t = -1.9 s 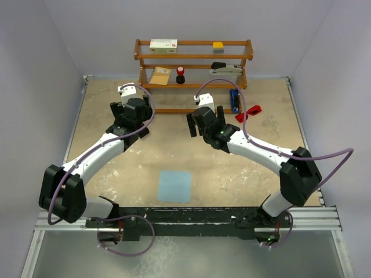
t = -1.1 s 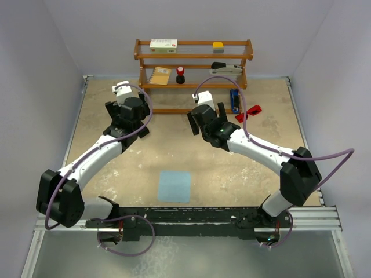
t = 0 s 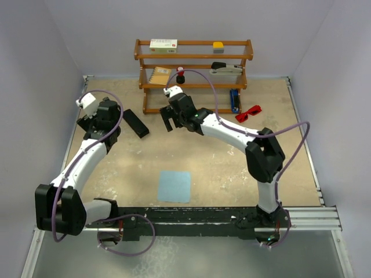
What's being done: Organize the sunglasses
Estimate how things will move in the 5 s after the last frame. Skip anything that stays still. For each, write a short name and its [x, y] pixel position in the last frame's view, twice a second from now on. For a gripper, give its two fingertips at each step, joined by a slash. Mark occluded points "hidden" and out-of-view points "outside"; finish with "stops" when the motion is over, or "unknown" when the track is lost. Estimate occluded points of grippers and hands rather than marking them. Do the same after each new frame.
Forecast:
black glasses case: [136, 123] [136, 123] [136, 123] [136, 123] [136, 123] [138, 125] [157, 129] [186, 136] [197, 143] stops
robot's left gripper: [94, 126]/[111, 112] [94, 134]/[109, 118] [95, 135]/[110, 120] [96, 136]/[111, 120] [96, 137]/[112, 121] [97, 138]/[113, 122] [98, 137]/[114, 122] [102, 137]/[117, 123] [103, 138]/[118, 124] stops
robot's right gripper: [169, 124]/[186, 115] [154, 127]/[168, 118] [139, 133]/[151, 123] [134, 138]/[146, 128] [136, 138]/[145, 130] [139, 137]/[147, 131] [158, 140]/[166, 134] [188, 144]/[198, 140] [197, 155]/[207, 152] [195, 156]/[210, 151] [194, 148]/[205, 144]

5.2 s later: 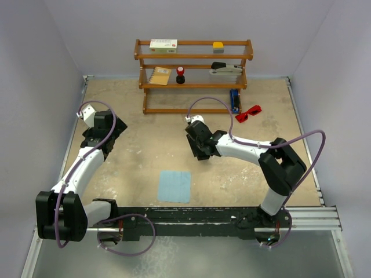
robot's right gripper: [197, 150]/[206, 146] [200, 149]/[207, 146] [205, 146]/[213, 143] [213, 140]/[221, 137] [218, 142]/[226, 140] [212, 137]/[213, 137] [210, 148]/[210, 148] [206, 155]/[206, 155] [185, 153]/[185, 153] [189, 148]/[189, 148] [199, 156]/[199, 156]

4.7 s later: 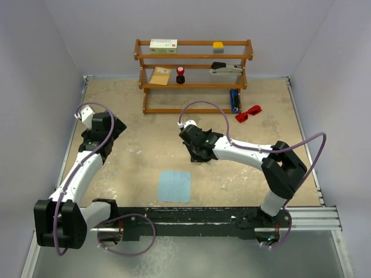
black glasses case: [201, 145] [199, 145] [194, 145] [186, 143] [184, 136] [185, 132] [189, 134] [190, 133] [192, 129] stops
robot's right gripper: [197, 154]/[197, 154] [198, 156]/[198, 156] [187, 154]/[187, 154] [176, 150]/[176, 150] [174, 137]/[174, 137] [174, 129]/[174, 129] [185, 135]/[185, 135] [189, 130]/[189, 130] [194, 127]/[194, 127] [198, 123]/[198, 123] [198, 117]/[198, 117]

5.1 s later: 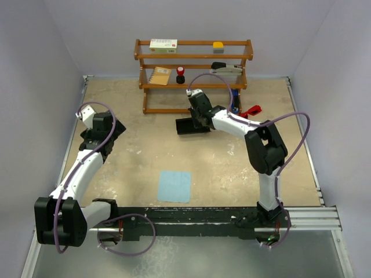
robot's left gripper: [102, 140]/[118, 126] [103, 140]/[119, 126] [103, 139]/[119, 126] [103, 139]/[119, 126] [103, 139]/[119, 126] [103, 139]/[119, 126] [103, 139]/[119, 126] [111, 140]/[124, 130] [134, 146]/[144, 141] [146, 161]/[155, 159] [151, 166]/[160, 165]
robot's right gripper: [199, 122]/[199, 122] [193, 135]/[193, 135] [194, 135]/[194, 135] [205, 133]/[205, 133] [208, 131]/[208, 131] [210, 126]/[210, 126] [205, 122]/[207, 121] [196, 142]/[199, 141] [202, 158]/[205, 156] [202, 162]/[205, 161] [199, 168]/[202, 167]

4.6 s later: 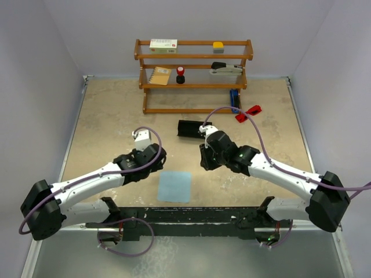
robot's left gripper: [149, 164]/[159, 161] [151, 167]/[160, 166] [156, 170]/[164, 169] [158, 172]/[166, 171] [161, 172]/[165, 171] [162, 172]/[163, 172] stops
robot's right gripper: [201, 164]/[204, 163] [199, 169]/[202, 167] [199, 169]/[201, 167] [198, 169]/[201, 168] [198, 169]/[201, 168] [198, 170]/[200, 168] [193, 173]/[197, 171] [189, 176]/[194, 174] [185, 176]/[189, 174] [184, 176]/[187, 174] [186, 175]/[186, 175]

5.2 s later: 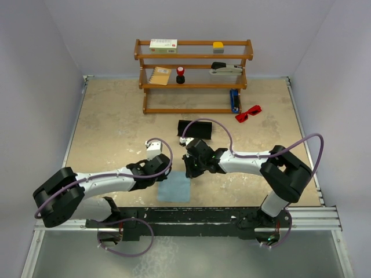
robot's right gripper: [187, 176]/[187, 176] [187, 171]/[187, 171] [189, 169]/[189, 169] [189, 168]/[189, 168] [190, 170]/[190, 170] [188, 175]/[188, 175] [188, 174]/[188, 174] [189, 174]/[189, 174] [190, 175]/[190, 175] [192, 176]/[192, 176] [190, 178]/[190, 178]

